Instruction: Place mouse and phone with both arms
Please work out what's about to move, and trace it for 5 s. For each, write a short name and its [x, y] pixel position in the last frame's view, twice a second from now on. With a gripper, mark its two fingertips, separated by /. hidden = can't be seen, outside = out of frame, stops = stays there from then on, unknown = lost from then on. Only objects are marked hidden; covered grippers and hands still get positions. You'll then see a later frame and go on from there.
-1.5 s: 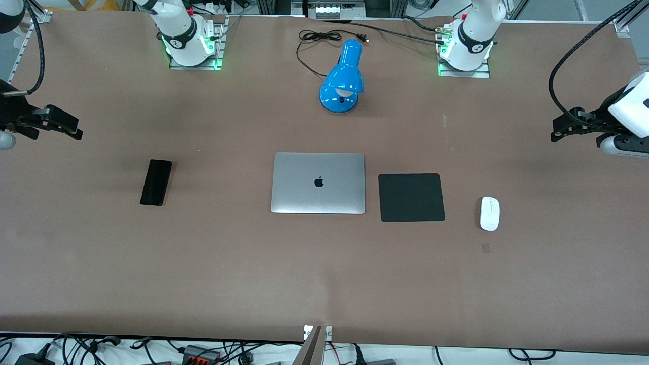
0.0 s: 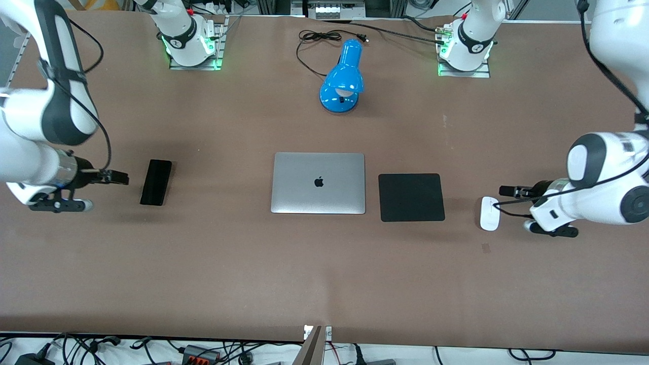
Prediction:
black phone: [156, 182] [156, 182] [156, 182] [157, 182] [158, 182] [166, 184] [186, 187] [211, 186] [236, 185] [247, 185] [247, 185]
white computer mouse: [490, 213] [490, 213] [490, 213] [489, 213] [488, 214] [474, 212] [445, 205] [434, 202] [423, 200] stops
robot's left gripper: [500, 191]/[528, 194] [486, 202]/[513, 208] [479, 208]/[505, 213] [474, 206]/[500, 211] [478, 208]/[494, 212] [468, 206]/[485, 209] [434, 199]/[450, 202] [409, 191]/[425, 194] [407, 193]/[424, 195] [430, 196]/[458, 197] [512, 164]/[548, 160]
robot's right gripper: [95, 180]/[126, 181] [122, 183]/[149, 185] [139, 184]/[164, 188] [143, 185]/[167, 188] [147, 183]/[169, 186] [150, 185]/[170, 187] [190, 188]/[212, 188] [232, 186]/[252, 186] [235, 186]/[256, 186] [221, 193]/[248, 194] [136, 191]/[170, 195]

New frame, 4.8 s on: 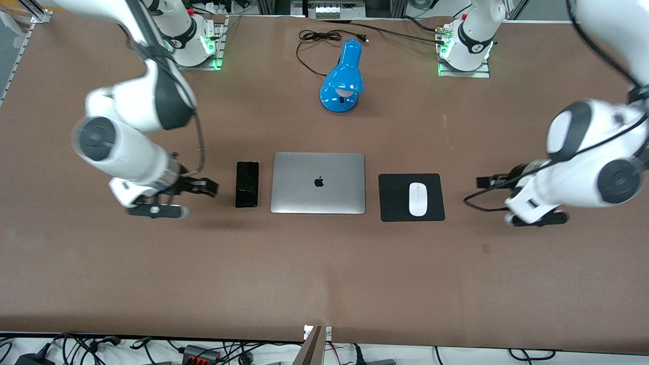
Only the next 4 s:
robot's left gripper: [478, 182]/[511, 180] [538, 149]/[577, 149] [532, 146]/[573, 146] [538, 131]/[579, 127] [538, 130]/[577, 127] [534, 130]/[573, 127] stops
robot's right gripper: [180, 191]/[211, 194] [87, 190]/[121, 195] [31, 178]/[71, 181] [29, 155]/[70, 157] [39, 136]/[79, 137] stops

